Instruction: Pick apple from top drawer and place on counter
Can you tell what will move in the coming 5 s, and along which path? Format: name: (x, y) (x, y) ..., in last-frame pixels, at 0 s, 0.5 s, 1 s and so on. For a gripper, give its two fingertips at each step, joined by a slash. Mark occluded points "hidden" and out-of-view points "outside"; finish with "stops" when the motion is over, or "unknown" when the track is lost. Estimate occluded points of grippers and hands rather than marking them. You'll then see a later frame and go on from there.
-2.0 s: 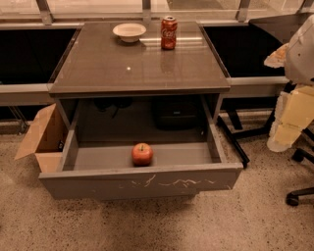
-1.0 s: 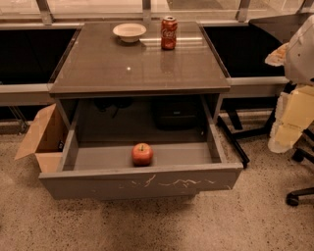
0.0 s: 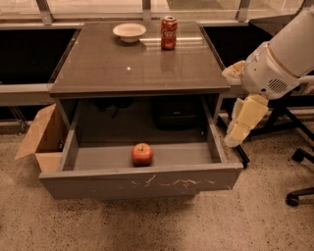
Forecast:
robot gripper: (230, 143)/(223, 73) (223, 147)/(217, 79) (205, 157)/(202, 95) (190, 161)/(189, 103) (175, 162)/(174, 110) (173, 162)/(173, 110) (166, 159)/(165, 110) (159, 155)/(156, 116) (155, 155)/(152, 120) (151, 155)/(147, 124) (148, 157)/(144, 127)

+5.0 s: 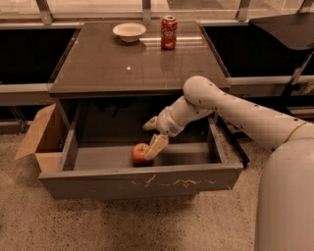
red apple: (142, 154) (142, 154) (141, 151) (142, 146) (148, 137) (154, 126) (159, 119) (155, 96) (157, 81) (161, 69) (165, 58)
robot gripper: (148, 157)/(144, 127) (144, 160)/(140, 132) (139, 161)/(136, 140) (140, 157)/(137, 135) (145, 149)/(142, 125) (152, 140)/(148, 114) (156, 133)/(153, 105) (151, 112)/(149, 83) (151, 95)/(151, 67) (154, 82)/(158, 55) (158, 70)/(163, 45)

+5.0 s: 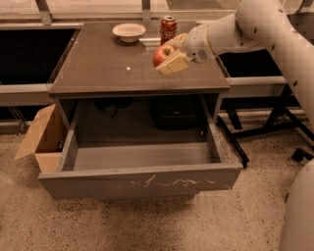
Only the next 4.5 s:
red apple: (165, 58) (162, 57) (163, 55) (165, 55) (170, 58) (175, 61) (180, 62) (183, 62) stops
robot gripper: (158, 70)/(163, 45) (155, 68)/(161, 44) (154, 64)/(162, 44) (156, 62)/(165, 45) (161, 64)/(171, 49) (166, 66)/(175, 51) (170, 67)/(179, 52) (172, 66)/(182, 50) (173, 63)/(186, 44) (174, 62)/(189, 41)

